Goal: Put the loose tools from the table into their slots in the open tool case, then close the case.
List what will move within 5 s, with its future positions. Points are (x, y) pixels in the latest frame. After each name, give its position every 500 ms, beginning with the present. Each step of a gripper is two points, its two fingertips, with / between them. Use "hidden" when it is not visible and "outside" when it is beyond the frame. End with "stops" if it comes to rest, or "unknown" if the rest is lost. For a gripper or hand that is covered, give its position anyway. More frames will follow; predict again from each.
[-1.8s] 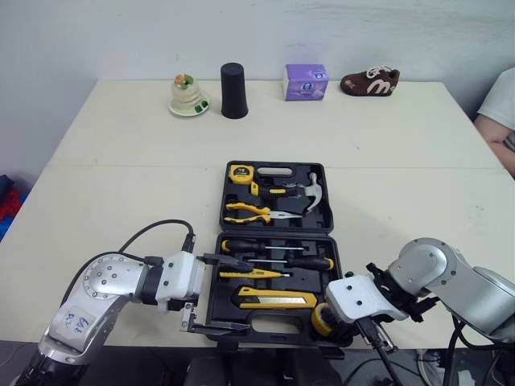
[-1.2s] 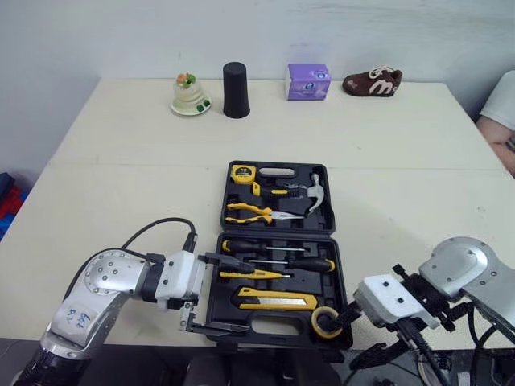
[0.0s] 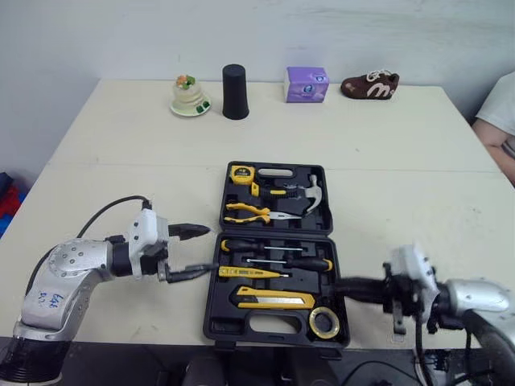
black plastic tool case: (276, 256) (282, 250) (288, 245) (289, 243) (287, 243) (288, 241) (289, 238) (290, 229) (294, 188) (295, 224) (294, 237)
yellow tape roll: (324, 323) (329, 316) (334, 308) (336, 305) (335, 306) (336, 304) (337, 300) (338, 293) (332, 263) (336, 263) hidden
left gripper: (211, 229)/(219, 265) (221, 225)/(225, 249) (230, 220)/(230, 232) (234, 209)/(233, 214) (233, 192)/(233, 197) (239, 191)/(239, 196) (245, 192)/(245, 198) (245, 188)/(244, 195) (236, 163)/(239, 169) (209, 187)/(222, 202) (213, 196)/(223, 209)
right gripper: (332, 284)/(332, 289) (335, 259)/(336, 265) (338, 235)/(340, 240) (340, 215)/(342, 220) (342, 199)/(343, 202) (337, 197)/(338, 201) (332, 197)/(333, 202) (334, 188)/(335, 194) (341, 165)/(336, 171) (374, 195)/(360, 210) (374, 217)/(363, 230)

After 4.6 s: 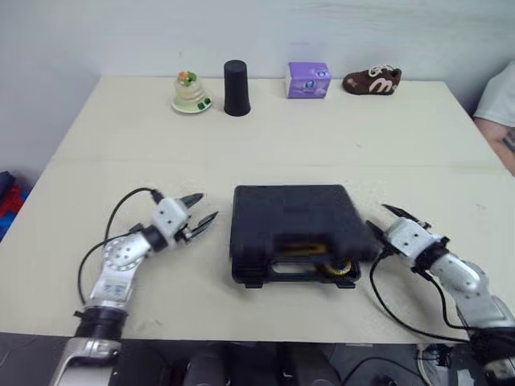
black plastic tool case: (295, 235) (294, 238) (293, 241) (293, 242) (293, 242) (295, 239) (298, 233) (296, 229) (291, 229) stops
left gripper: (203, 195)/(218, 211) (215, 196)/(224, 209) (228, 198)/(229, 206) (233, 199)/(232, 205) (234, 199)/(233, 205) (257, 192)/(256, 198) (294, 181)/(295, 187) (343, 192)/(343, 197) (351, 207)/(350, 211) (345, 212)/(343, 216) (310, 232)/(307, 238)
right gripper: (382, 204)/(366, 221) (372, 220)/(362, 232) (361, 236)/(359, 243) (353, 253)/(353, 259) (346, 272)/(347, 277) (349, 272)/(349, 276) (359, 258)/(357, 262) (366, 247)/(363, 250) (360, 237)/(357, 241) (351, 230)/(349, 233) (333, 265)/(331, 269)

